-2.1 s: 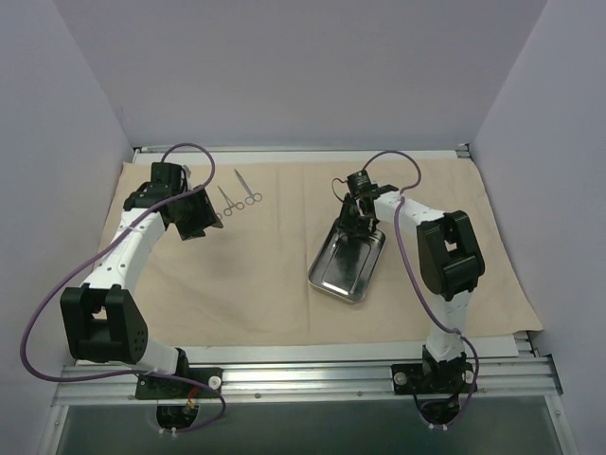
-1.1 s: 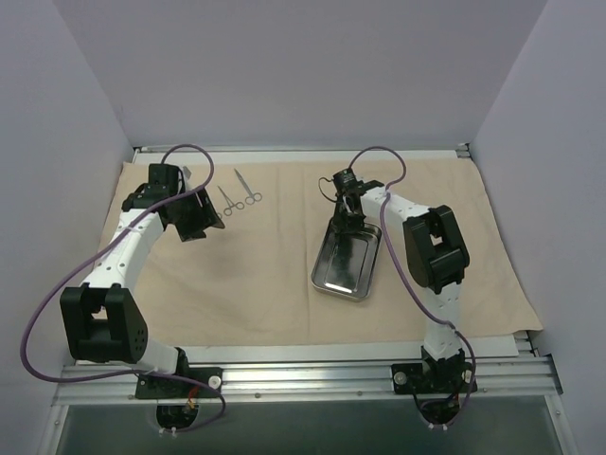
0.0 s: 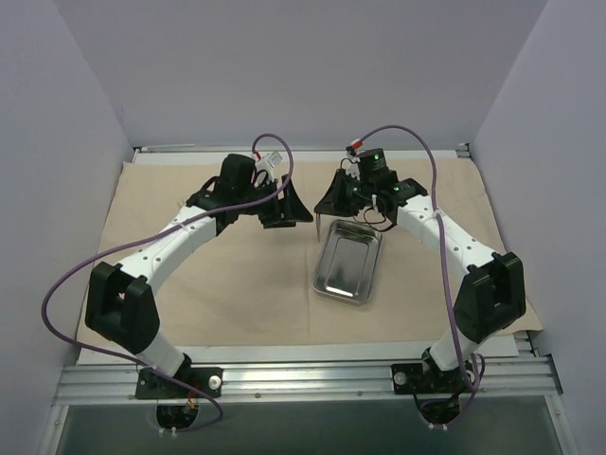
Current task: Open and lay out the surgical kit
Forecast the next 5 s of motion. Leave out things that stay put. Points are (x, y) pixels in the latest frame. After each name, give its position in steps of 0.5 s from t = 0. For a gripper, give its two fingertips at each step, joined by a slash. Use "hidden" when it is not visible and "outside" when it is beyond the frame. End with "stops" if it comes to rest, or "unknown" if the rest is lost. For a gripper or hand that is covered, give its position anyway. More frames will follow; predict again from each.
thin metal tweezers: (318, 224) (301, 218) (267, 214) (182, 225) (178, 226) stops
robot's left gripper: (296, 223)/(312, 218) (309, 224)/(320, 220) (280, 216)/(280, 216) (186, 227)/(186, 227) (182, 228)/(182, 228) (183, 230)/(183, 229) (175, 233)/(181, 229) (174, 237)/(186, 229) (206, 240)/(217, 233) (217, 243)/(228, 237) (218, 245)/(229, 239)
robot's right gripper: (315, 210)/(317, 210) (310, 205)/(312, 205) (315, 192)/(343, 202) (332, 200)/(364, 208) (333, 203)/(365, 210) (334, 204)/(366, 211) (335, 212)/(366, 217) (347, 235)/(368, 240) (352, 237)/(355, 238) (355, 233)/(357, 233) (355, 232)/(357, 232)

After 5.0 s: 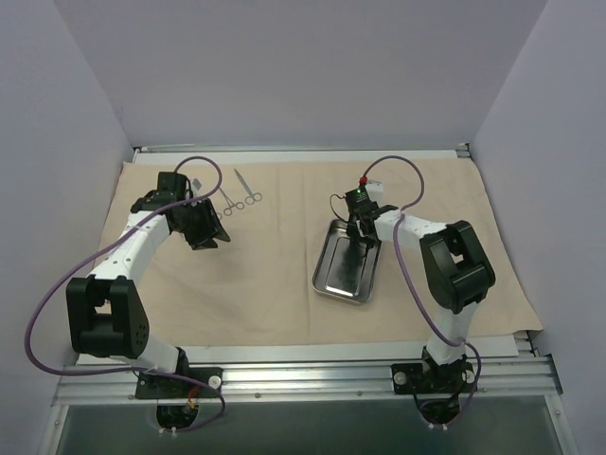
robot's right gripper: (355, 232)/(357, 233) (347, 243)/(349, 243) (351, 237)/(354, 237) (358, 232)/(360, 233) (358, 232)/(361, 232) (355, 229)/(359, 229) (347, 240)/(363, 239) (356, 236)/(360, 235) stops

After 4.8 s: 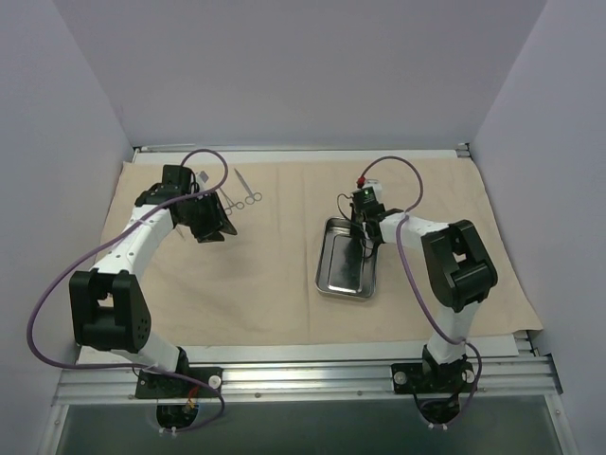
slim metal scalpel handle: (364, 252) (348, 254) (345, 254) (345, 254) (347, 254) (298, 208) (290, 202) (255, 193) (194, 210) (168, 231) (167, 233)
robot's left gripper: (225, 238)/(236, 232) (225, 238)/(236, 232) (225, 239)/(237, 232) (236, 233)/(248, 225) (254, 219)/(263, 211) (286, 203)/(292, 199) (289, 197)/(293, 193) (281, 191)/(281, 191) (178, 211)/(178, 211) (170, 232)/(170, 232) (168, 234)/(168, 234)
robot's right gripper: (356, 231)/(358, 231) (350, 248)/(352, 248) (346, 251)/(357, 251) (344, 253)/(351, 253) (346, 253)/(348, 253) (299, 213)/(300, 213) (292, 204)/(292, 205) (284, 200)/(293, 213) (312, 211)/(340, 214) (325, 213)/(352, 217) (333, 215)/(360, 220)

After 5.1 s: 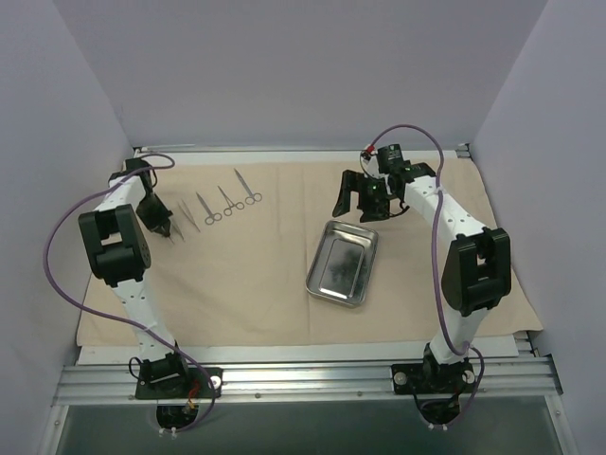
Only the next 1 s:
robot's left gripper: (167, 235)/(167, 235) (160, 238)/(172, 231) (172, 216)/(196, 200)

